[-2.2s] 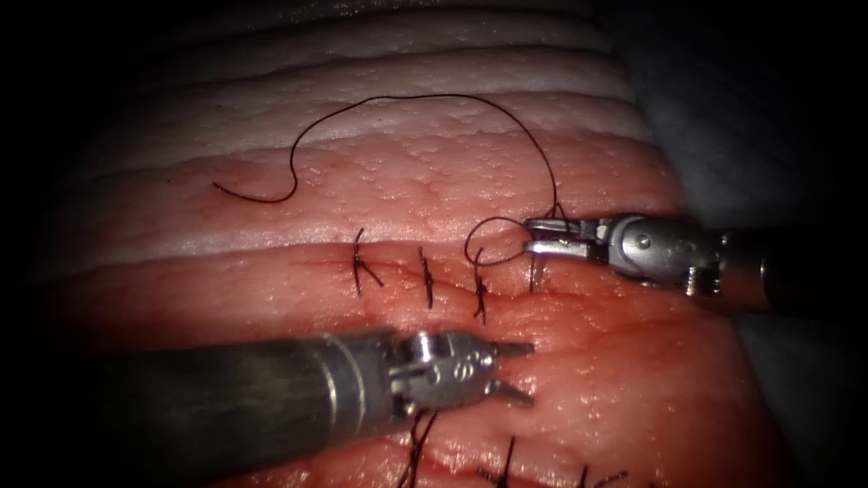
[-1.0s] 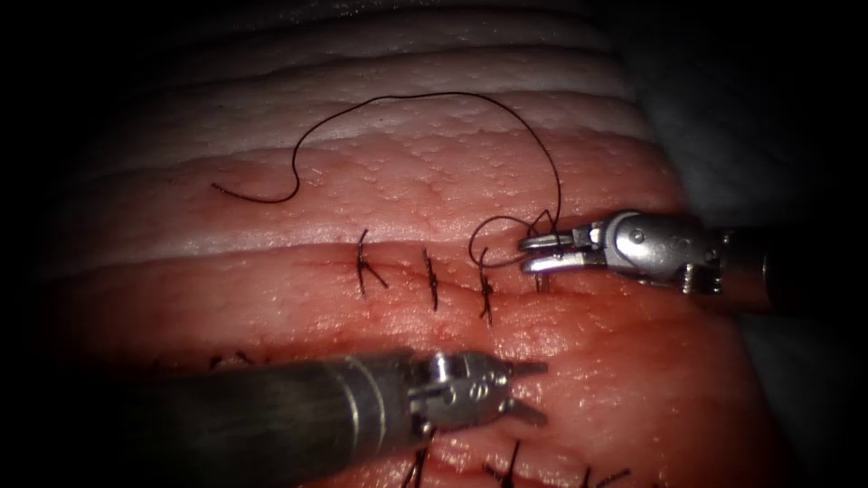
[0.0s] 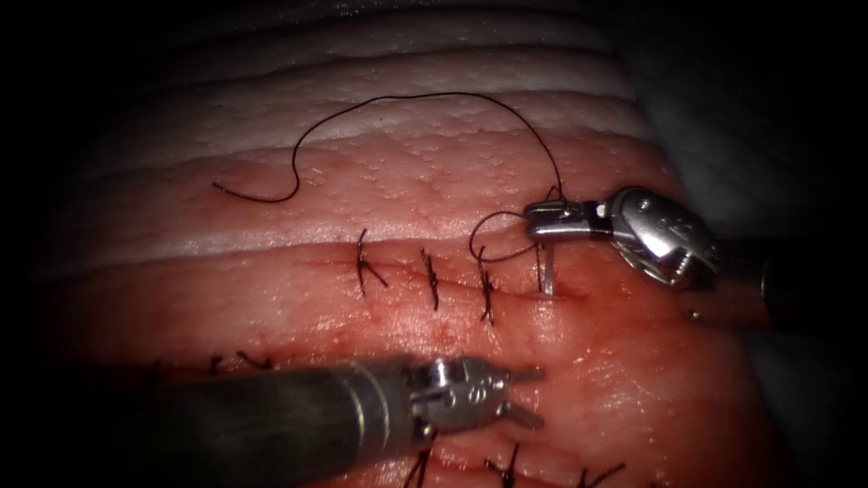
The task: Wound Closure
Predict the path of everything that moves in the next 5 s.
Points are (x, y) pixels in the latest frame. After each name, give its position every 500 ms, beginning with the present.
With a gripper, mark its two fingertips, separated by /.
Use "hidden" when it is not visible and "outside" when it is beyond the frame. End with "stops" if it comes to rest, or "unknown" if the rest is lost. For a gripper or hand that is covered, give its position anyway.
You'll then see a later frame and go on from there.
curved suture needle: (547, 259) (547, 277) (547, 296) (553, 320) (551, 332) (556, 308) (553, 296) (544, 308) (548, 327) (524, 340) (465, 336)
black suture thread: (426, 167) (426, 170) (426, 174) (426, 178) (424, 178) (425, 174) (426, 174) (426, 176) (426, 178) (426, 182) (424, 186)
left gripper: (542, 374)/(541, 426) (538, 379)/(537, 429) (534, 384)/(533, 432) (534, 388)/(533, 436) (526, 383)/(524, 431) (529, 371)/(527, 420) (570, 333)/(571, 383) (581, 341)/(581, 360) (574, 333)/(572, 351) (538, 338)/(531, 361) (470, 360)/(465, 394)
right gripper: (525, 211)/(528, 232) (521, 224)/(525, 242) (518, 237)/(522, 252) (522, 256)/(526, 271) (511, 276)/(519, 298) (538, 243)/(549, 277) (606, 259)/(618, 291) (604, 272)/(613, 309) (588, 294)/(594, 353) (563, 308)/(565, 375) (548, 316)/(548, 381)

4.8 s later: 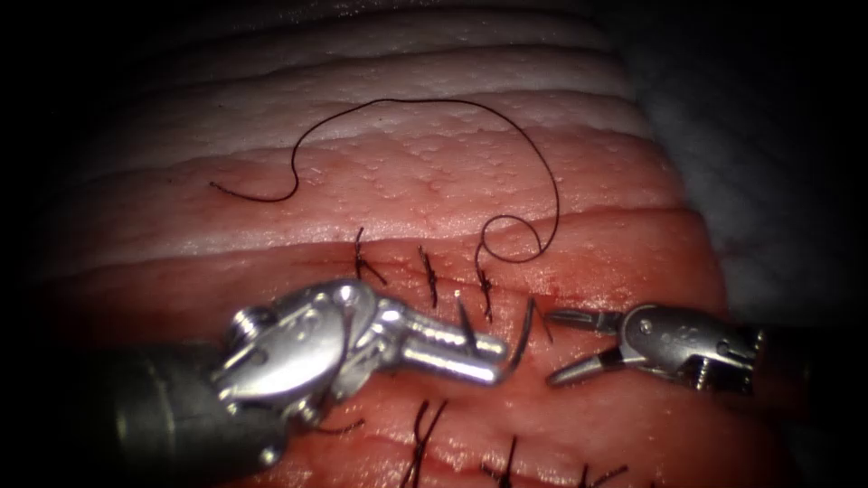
curved suture needle: (498, 351) (416, 314) (448, 363) (426, 386) (367, 439) (240, 381) (239, 368) (239, 361) (176, 336) (138, 279) (134, 261)
black suture thread: (426, 184) (420, 188) (420, 188) (420, 192) (420, 243) (391, 216) (391, 224) (400, 281) (380, 291) (362, 272) (362, 298)
left gripper: (506, 348)/(498, 377) (416, 378)/(416, 419) (452, 455)/(450, 486) (410, 473)/(408, 486) outside (222, 473)/(225, 486) (223, 453)/(226, 486) (225, 442)/(229, 479) (160, 413)/(165, 449) (126, 342)/(132, 374) (122, 315)/(129, 346)
right gripper: (548, 316)/(548, 381) (548, 317)/(548, 382) (536, 316)/(534, 384) (552, 357)/(551, 366) (463, 438)/(461, 446) (525, 354)/(518, 437) (530, 328)/(522, 392) (492, 449)/(490, 460) (490, 415)/(477, 486) (545, 305)/(540, 378) (493, 404)/(489, 439)

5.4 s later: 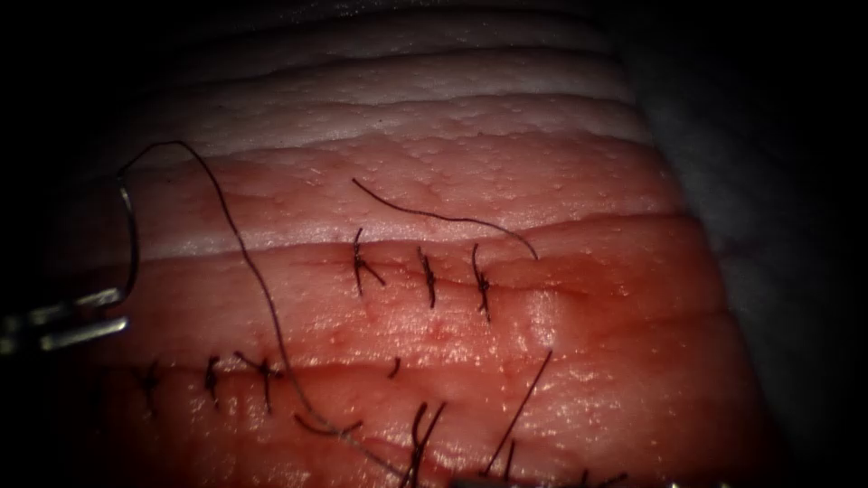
curved suture needle: (130, 247) (94, 223) (88, 214) (135, 197) (203, 169) (228, 159) (225, 161) (224, 161) (227, 163) (232, 169) (260, 254)
black suture thread: (362, 319) (347, 309) (344, 301) (345, 293) (345, 285) (345, 283) (345, 283) (346, 282) (358, 278) (371, 271) (375, 258)
left gripper: (119, 294)/(126, 324) (85, 256)/(92, 283) (79, 239)/(87, 264) (130, 223)/(137, 246) (204, 199)/(212, 219) (231, 192)/(238, 211) (227, 196)/(234, 215) (227, 198)/(234, 219) (229, 201)/(236, 222) (234, 205)/(240, 226) (198, 168)/(235, 284)
right gripper: (452, 484)/(449, 486) (517, 381)/(514, 440) (536, 350)/(533, 389) (553, 348)/(546, 380) (589, 334)/(576, 402) (591, 258)/(576, 338) (570, 197)/(560, 248) (550, 195)/(548, 206) (554, 153)/(553, 162) (557, 131)/(556, 140) (556, 124)/(557, 177)

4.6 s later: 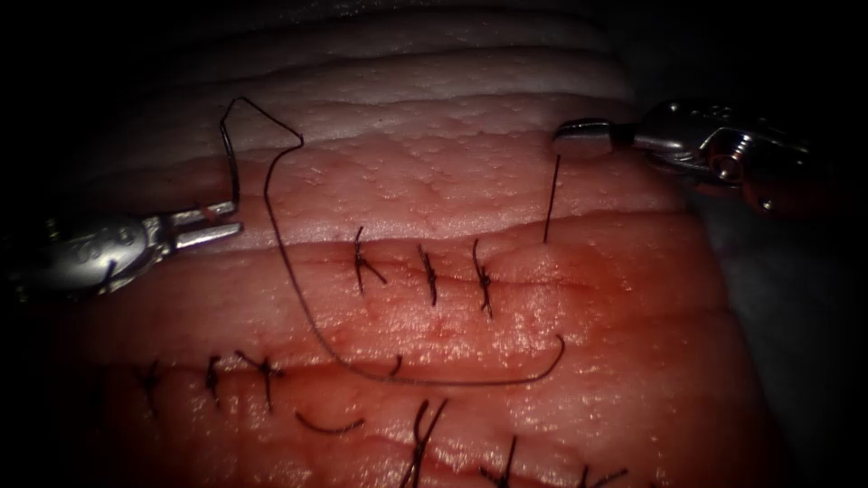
curved suture needle: (233, 171) (267, 275) (267, 275) (267, 275) (276, 277) (287, 280) (292, 286) (297, 294) (312, 301) (319, 314) (315, 317)
black suture thread: (373, 270) (376, 255) (376, 249) (376, 249) (394, 251) (418, 254) (427, 253) (446, 247) (492, 236) (519, 253) (498, 263)
left gripper: (235, 206)/(241, 226) (189, 159)/(233, 298) (199, 149)/(229, 252) (274, 88)/(300, 176) (334, 92)/(352, 152) (390, 113)/(398, 140) (420, 131)/(424, 145) (435, 174)/(438, 188) (450, 258)/(453, 272) (476, 333)/(480, 351) (429, 268)/(433, 286)
right gripper: (557, 127)/(556, 137) (556, 123)/(557, 187) (623, 140)/(627, 213) (682, 187)/(694, 261) (606, 215)/(614, 267) (495, 238)/(496, 262) (376, 250)/(375, 265) (345, 204)/(329, 241) (450, 80)/(400, 171) (506, 131)/(473, 214) (496, 229)/(484, 308)

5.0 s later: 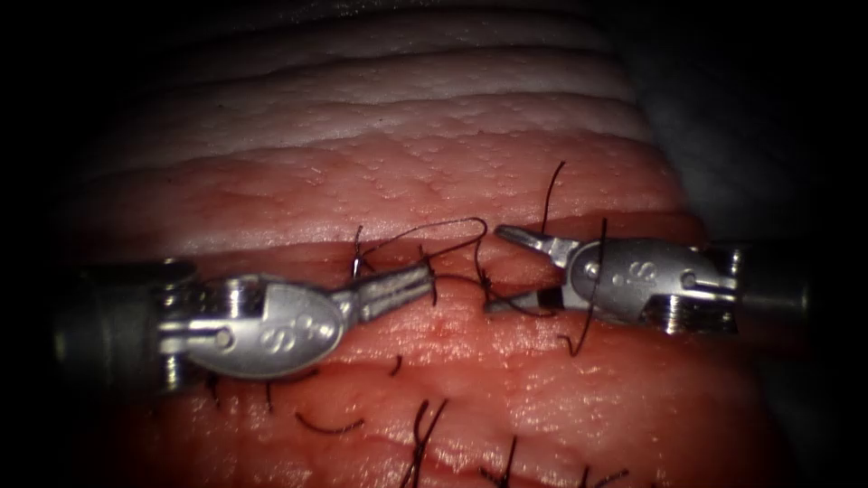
curved suture needle: (315, 317) (312, 317) (313, 317) (314, 316) (315, 316) (315, 316) (315, 316) (315, 316) (320, 307) (350, 263) (392, 217)
black suture thread: (498, 263) (483, 241) (494, 247) (504, 253) (511, 253) (505, 232) (513, 231) (504, 220) (491, 179) (496, 168) (511, 169)
left gripper: (429, 268)/(433, 286) (472, 169)/(477, 188) (491, 216)/(495, 233) (510, 262)/(513, 278) (523, 293)/(526, 307) (516, 261)/(518, 276) (501, 221)/(504, 235) (480, 140)/(483, 154) (491, 41)/(492, 53) outside outside
right gripper: (496, 229)/(484, 308) (481, 274)/(481, 355) (518, 246)/(506, 314) (554, 219)/(531, 273) (578, 190)/(545, 233) (551, 159)/(519, 197) (544, 188)/(531, 204) (566, 240)/(557, 250) (564, 291)/(557, 300) (566, 325)/(558, 334) (563, 336)/(554, 346)

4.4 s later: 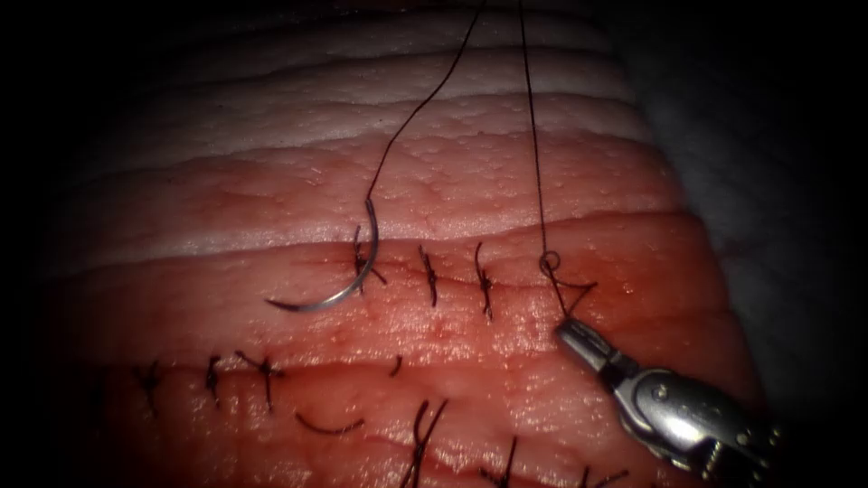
curved suture needle: (342, 272) (383, 227) (425, 181) (451, 151) (453, 145) (437, 142) (420, 138) (403, 140) (386, 164) (369, 185) (362, 199)
black suture thread: (494, 168) (508, 169) (522, 170) (530, 173) (529, 179) (506, 202) (483, 225) (466, 243) (472, 240) (477, 247) (489, 258)
left gripper: outside outside outside outside outside outside outside (412, 62)/(415, 77) (391, 113)/(394, 130) (385, 177)/(388, 194) (423, 235)/(426, 250)
right gripper: (567, 323)/(559, 332) (564, 334)/(555, 344) (561, 346)/(551, 355) (556, 357)/(546, 367) (549, 370)/(538, 381) (485, 369)/(476, 381) (421, 367)/(413, 381) (374, 351)/(367, 366) (393, 277)/(385, 290) (435, 197)/(426, 209) (492, 109)/(481, 123)

